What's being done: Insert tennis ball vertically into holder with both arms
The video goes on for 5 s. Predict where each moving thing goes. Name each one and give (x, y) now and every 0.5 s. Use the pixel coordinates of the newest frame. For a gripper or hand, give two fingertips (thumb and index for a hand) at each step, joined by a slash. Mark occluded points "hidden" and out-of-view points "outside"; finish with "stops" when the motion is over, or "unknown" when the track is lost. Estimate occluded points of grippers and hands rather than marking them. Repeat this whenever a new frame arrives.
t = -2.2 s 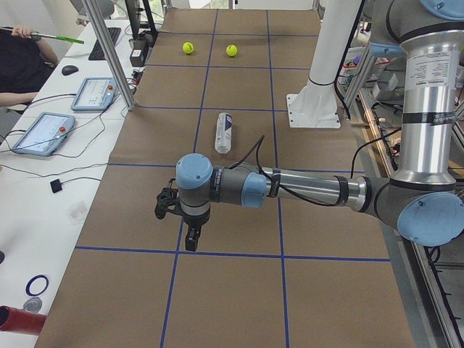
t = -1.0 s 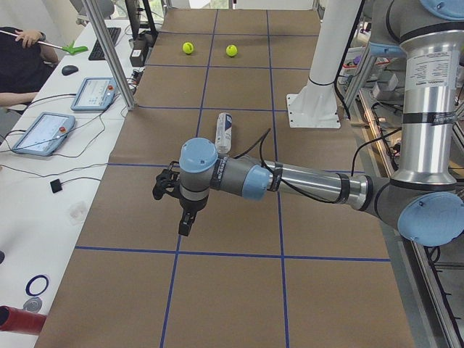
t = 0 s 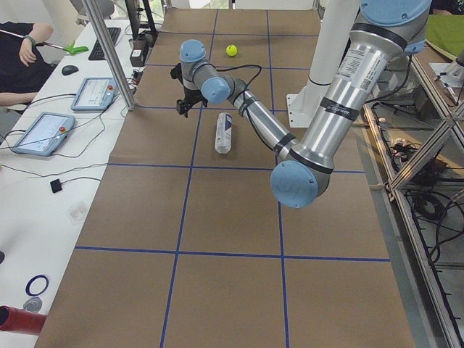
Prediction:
clear tennis ball can: (223, 133) (223, 133) (223, 133) (223, 133) (223, 133) (223, 133) (223, 133) (222, 128) (221, 123) (218, 105) (212, 85)
hand on the left: outside outside outside outside outside outside (28, 64)/(33, 70) (25, 58)/(31, 63) (22, 53)/(28, 54) stops
hand on the right: (20, 56)/(27, 66) (23, 63)/(30, 73) (26, 70)/(33, 80) (26, 70)/(33, 80) (27, 70)/(33, 80) (27, 70)/(34, 79) (28, 70)/(35, 79) (26, 70)/(33, 79) (25, 70)/(31, 80) (26, 72)/(32, 81) (28, 73)/(35, 83)
robot's left gripper: (187, 116)/(205, 107) (202, 101)/(221, 96) (210, 101)/(228, 102) (214, 107)/(231, 108) (215, 111)/(232, 113) (216, 114)/(232, 116) (217, 116)/(233, 118) (217, 118)/(233, 120) (218, 114)/(231, 116) (209, 90)/(223, 92) (202, 62)/(214, 59)

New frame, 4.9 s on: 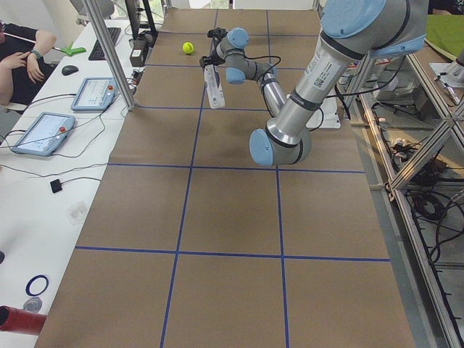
clear tennis ball can: (213, 86) (208, 83) (203, 80) (205, 91) (208, 93) (209, 94) stops
robot's left gripper: (203, 66)/(216, 65) (197, 53)/(210, 50) (195, 64)/(207, 59) (198, 79)/(209, 73) (201, 81)/(212, 75) (202, 82)/(213, 76) (203, 83)/(215, 77) (202, 83)/(217, 76) (199, 74)/(214, 67) (201, 88)/(215, 80) (210, 120)/(220, 108)

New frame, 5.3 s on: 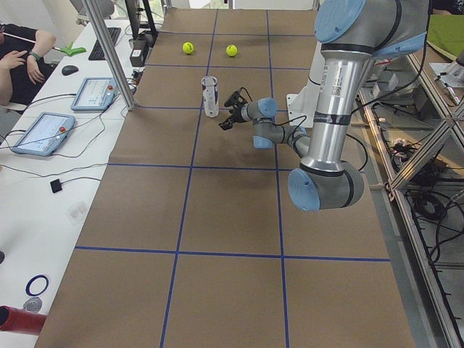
yellow tennis ball: (231, 51) (231, 51) (231, 51) (231, 51) (231, 51) (231, 51) (231, 51) (229, 49) (222, 45) (216, 41) (213, 39)
robot's left gripper: (220, 125)/(230, 113) (224, 123)/(234, 112) (224, 120)/(233, 108) (224, 118)/(233, 107) (223, 119)/(233, 108) (223, 120)/(233, 109) (223, 121)/(233, 110) (223, 120)/(233, 109) (220, 117)/(229, 107) (214, 108)/(224, 100) (211, 106)/(221, 98)
robot's right gripper: (227, 6)/(228, 2) (222, 19)/(224, 14) (220, 37)/(221, 32) (221, 48)/(223, 42) (227, 52)/(227, 45) (231, 55)/(231, 47) (232, 57)/(232, 51) (231, 54)/(231, 49) (222, 47)/(222, 44) (214, 45)/(215, 42) (212, 43)/(213, 41)

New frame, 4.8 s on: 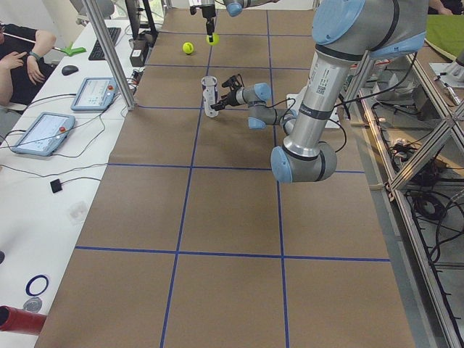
yellow tennis ball: (212, 39) (213, 39) (214, 39) (214, 40) (215, 41) (215, 41) (216, 41) (210, 47) (205, 53) (204, 59) (203, 64)
robot's left gripper: (212, 107)/(221, 98) (210, 106)/(220, 98) (210, 107)/(219, 98) (209, 106)/(218, 98) (207, 106)/(216, 98) (205, 106)/(214, 98) (203, 105)/(212, 98) (203, 104)/(212, 97) (204, 103)/(211, 96) stops
robot's right gripper: (212, 44)/(213, 41) (212, 43)/(213, 40) (213, 42)/(214, 40) (214, 45)/(215, 43) (213, 45)/(215, 43) (214, 45)/(216, 44) (215, 45)/(217, 44) (210, 48)/(213, 47) (202, 59)/(205, 57) (198, 64)/(201, 61) (200, 69)/(203, 66)

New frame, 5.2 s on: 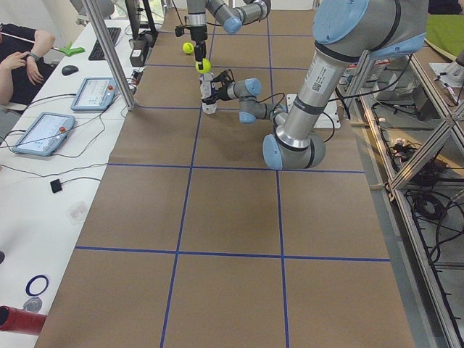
yellow tennis ball: (203, 66) (205, 81) (206, 96) (207, 109) stops
hand on the left: (22, 52)/(30, 52) (20, 52)/(28, 52) (19, 51)/(26, 51) (17, 51)/(25, 51) (16, 50)/(23, 51) (15, 49)/(20, 53) (14, 48)/(17, 56) (15, 49)/(18, 57) (19, 53)/(26, 54) stops
robot's right gripper: (201, 71)/(204, 68) (202, 74)/(204, 70) (202, 76)/(206, 71) (198, 70)/(203, 66) (184, 50)/(187, 45) (179, 38)/(178, 31) (182, 32)/(179, 24) (188, 39)/(184, 31) (192, 47)/(188, 38) (193, 50)/(188, 41) (191, 52)/(187, 43)

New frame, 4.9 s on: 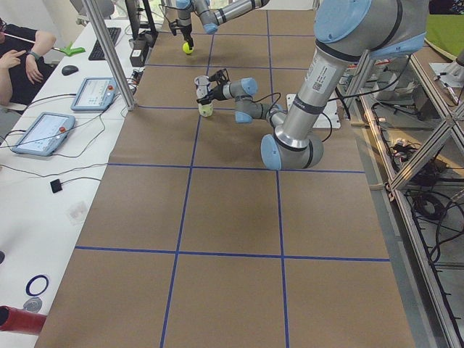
yellow tennis ball: (188, 48) (188, 48) (186, 47) (180, 46) (174, 45) (181, 51) (192, 61) (196, 66) (200, 77) (204, 92) (206, 99)
robot's right gripper: (192, 51)/(187, 42) (190, 53)/(186, 45) (189, 52)/(185, 46) (176, 46)/(174, 41) (169, 46)/(170, 43) (180, 51)/(183, 49) (191, 64)/(194, 62) (194, 71)/(198, 68) (197, 73)/(200, 70) (200, 74)/(204, 69) (201, 70)/(205, 66)

